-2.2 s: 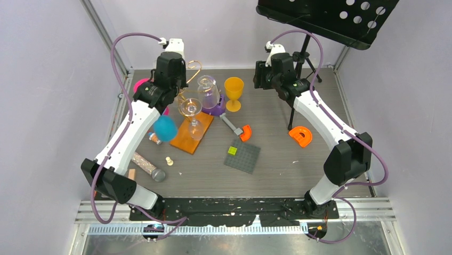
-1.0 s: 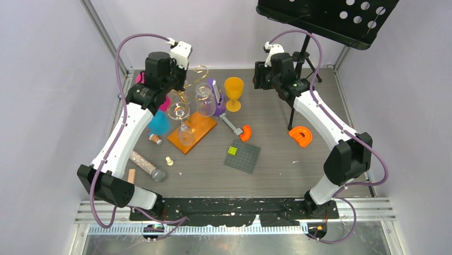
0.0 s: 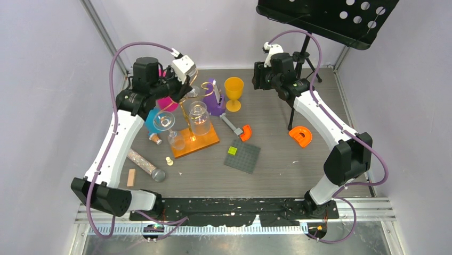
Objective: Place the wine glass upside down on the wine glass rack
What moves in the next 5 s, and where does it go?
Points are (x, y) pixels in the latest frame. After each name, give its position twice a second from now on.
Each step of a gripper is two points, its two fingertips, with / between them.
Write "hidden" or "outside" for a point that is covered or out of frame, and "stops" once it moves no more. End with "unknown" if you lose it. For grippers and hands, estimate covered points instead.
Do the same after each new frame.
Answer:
yellow wine glass: (234, 93) (234, 93) (234, 93) (234, 93) (234, 93) (234, 93) (234, 93) (234, 93) (234, 91) (243, 67) (226, 69)
slim clear wine glass: (170, 132) (168, 133) (165, 134) stops
wide clear wine glass: (200, 118) (198, 121) (196, 124) (194, 127) stops
robot's left gripper: (190, 87)/(191, 88) (191, 90)/(192, 91) (191, 91)/(192, 93) (192, 92)/(193, 94) (190, 91)/(192, 95) (185, 86)/(192, 95) (183, 76)/(194, 90) (175, 70)/(191, 88) (174, 73)/(191, 92) (173, 73)/(190, 91) (170, 62)/(190, 83)
robot's right gripper: (253, 81)/(264, 80) (253, 81)/(263, 80) (252, 82)/(263, 80) (253, 82)/(263, 80) (253, 82)/(263, 80) (252, 82)/(263, 80) (249, 81)/(261, 79) (240, 80)/(252, 78) (240, 87)/(243, 87) (251, 70)/(251, 70) (258, 41)/(259, 40)

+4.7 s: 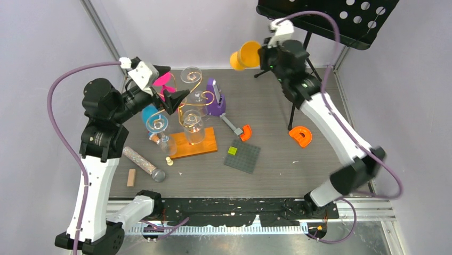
yellow wine glass: (246, 56) (216, 75) (204, 84) (206, 85) (206, 94) (228, 120) (236, 121) (236, 119) (238, 113) (247, 95) (242, 92)
robot's left gripper: (170, 69)/(189, 90) (176, 64)/(196, 85) (178, 69)/(184, 74) (181, 65)/(181, 65) (183, 69)/(183, 70) (213, 87)/(214, 88) (224, 89)/(225, 90) (226, 90)/(226, 91) (221, 79)/(225, 91) (175, 63)/(187, 73) (171, 81)/(180, 84)
robot's right gripper: (259, 51)/(260, 51) (237, 58)/(237, 57) (227, 72)/(227, 71) (225, 95)/(230, 80) (254, 88)/(265, 70) (230, 103)/(233, 89) (226, 111)/(227, 100) (223, 107)/(223, 105) (229, 100)/(229, 98) (246, 77)/(247, 76) (237, 79)/(237, 78)

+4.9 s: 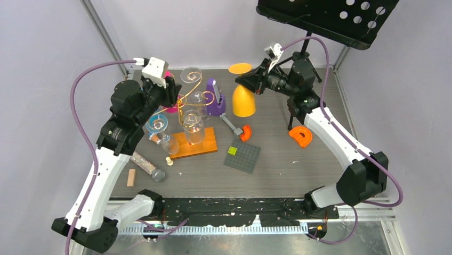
yellow wine glass: (242, 92) (242, 92) (242, 92) (235, 94) (223, 97) (214, 101) (209, 104) (207, 109) (208, 116) (212, 114) (213, 111)
robot's left gripper: (171, 81)/(180, 84) (173, 87)/(180, 88) (175, 92)/(180, 93) (179, 93)/(180, 93) stops
robot's right gripper: (237, 80)/(237, 79) (236, 80)/(237, 79) (236, 80)/(236, 79) (230, 82)/(230, 81) (215, 90)/(215, 89) (207, 94)/(207, 92) (203, 98)/(203, 96) (198, 105)/(198, 104) (201, 111)/(200, 110) (208, 109)/(207, 107) (207, 103)/(206, 102)

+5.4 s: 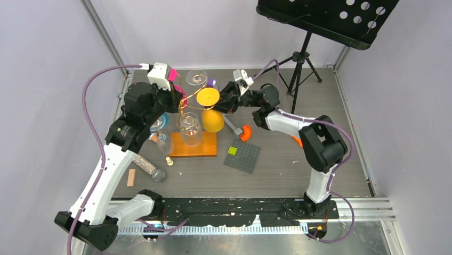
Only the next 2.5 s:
robot's left gripper: (181, 93)/(181, 93) (181, 93)/(181, 93) (180, 93)/(182, 93) (170, 81)/(180, 83) (134, 74)/(164, 76) (126, 84)/(156, 84)
robot's right gripper: (205, 106)/(205, 103) (213, 106)/(212, 94) (228, 104)/(231, 91) (245, 89)/(257, 80) (259, 94)/(278, 93) (262, 107)/(281, 106)

